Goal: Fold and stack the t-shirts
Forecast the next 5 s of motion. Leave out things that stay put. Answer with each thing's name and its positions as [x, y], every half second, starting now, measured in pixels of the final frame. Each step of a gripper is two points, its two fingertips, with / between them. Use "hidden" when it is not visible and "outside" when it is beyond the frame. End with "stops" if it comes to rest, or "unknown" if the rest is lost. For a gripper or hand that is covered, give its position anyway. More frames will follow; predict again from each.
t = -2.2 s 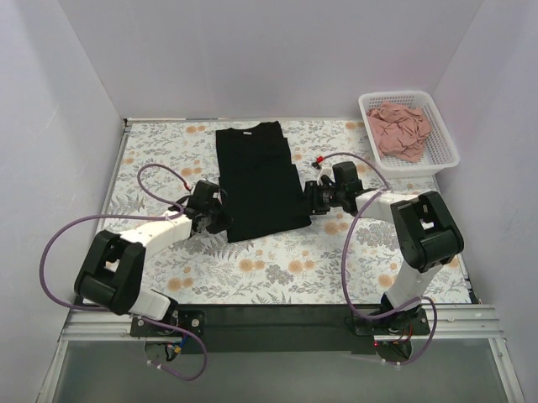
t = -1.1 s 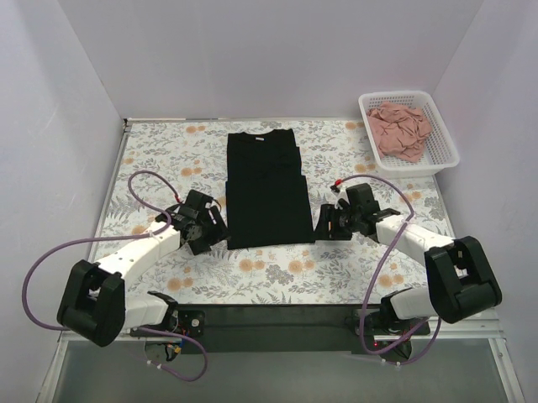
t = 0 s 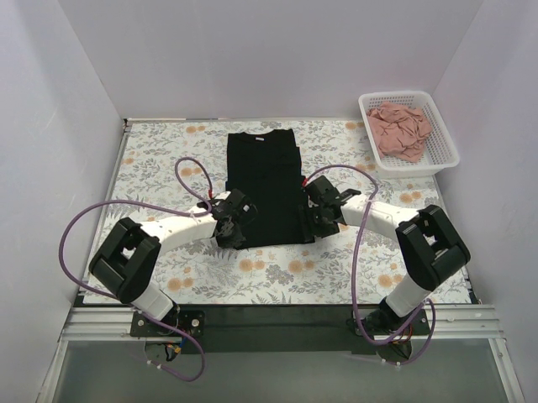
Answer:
black t-shirt: [267, 190] [265, 192] [264, 197] [267, 222] [273, 225] [272, 210] [273, 202] [273, 196] [272, 194] stops
robot's left gripper: [238, 245]/[238, 245] [238, 248]/[238, 248] [239, 251]/[239, 251] [243, 286]/[243, 286] [240, 257]/[241, 257] [237, 216]/[238, 215] [237, 185]/[238, 185] [241, 175]/[241, 175] [237, 175]/[237, 175] [234, 167]/[234, 167] [233, 179]/[235, 175]
robot's right gripper: [305, 239]/[322, 235] [308, 238]/[320, 235] [310, 240]/[312, 239] [325, 276]/[325, 276] [319, 253]/[319, 253] [310, 207]/[310, 207] [308, 179]/[308, 179] [308, 170]/[308, 170] [303, 169]/[303, 169] [302, 162]/[302, 162] [300, 166]/[303, 165]

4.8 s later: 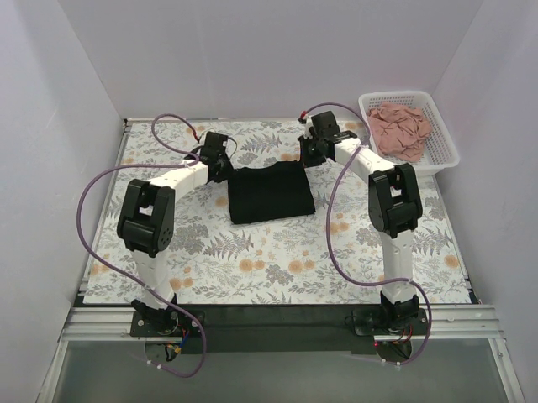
robot's left gripper: [233, 173]/[234, 173] [226, 179]/[236, 159] [242, 175]/[246, 167] [241, 162]/[244, 154] [236, 158]/[241, 138] [241, 215]/[241, 214] [224, 206]/[225, 197] [205, 205]/[210, 186] [213, 211]/[223, 190] [227, 217]/[239, 198] [238, 206]/[238, 206]
robot's right gripper: [301, 165]/[301, 165] [302, 165]/[310, 164] [279, 162]/[285, 161] [286, 153]/[291, 154] [291, 148]/[296, 150] [289, 201]/[293, 203] [283, 189]/[286, 190] [250, 204]/[253, 206] [272, 178]/[280, 179] [313, 203]/[330, 203] [312, 209]/[328, 209]

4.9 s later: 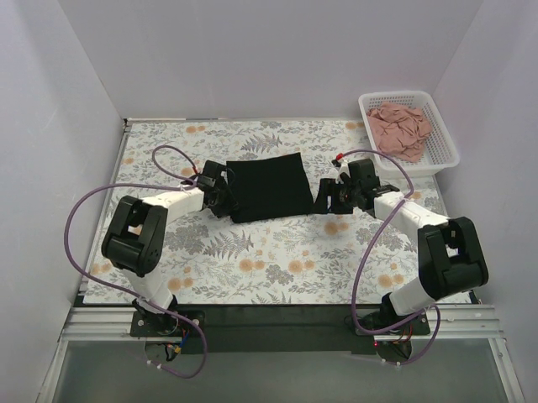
black t-shirt: [269, 188] [233, 185] [210, 184] [210, 184] [211, 180] [181, 167] [159, 147] [149, 138] stops
robot's left gripper: [237, 211]/[239, 207] [192, 196]/[193, 194] [169, 207]/[166, 181] [206, 218]/[198, 197] [204, 200]/[204, 200] [172, 187]/[171, 186] [153, 166]/[153, 166] [148, 152]/[147, 152] [152, 158]/[145, 151] [176, 184]/[160, 164] [195, 185]/[193, 157]
robot's right gripper: [312, 210]/[329, 209] [311, 210]/[327, 209] [309, 209]/[325, 207] [308, 210]/[323, 207] [308, 209]/[322, 206] [308, 209]/[322, 206] [306, 212]/[320, 210] [306, 214]/[319, 211] [306, 214]/[319, 211] [312, 204]/[327, 200] [343, 194]/[370, 191]

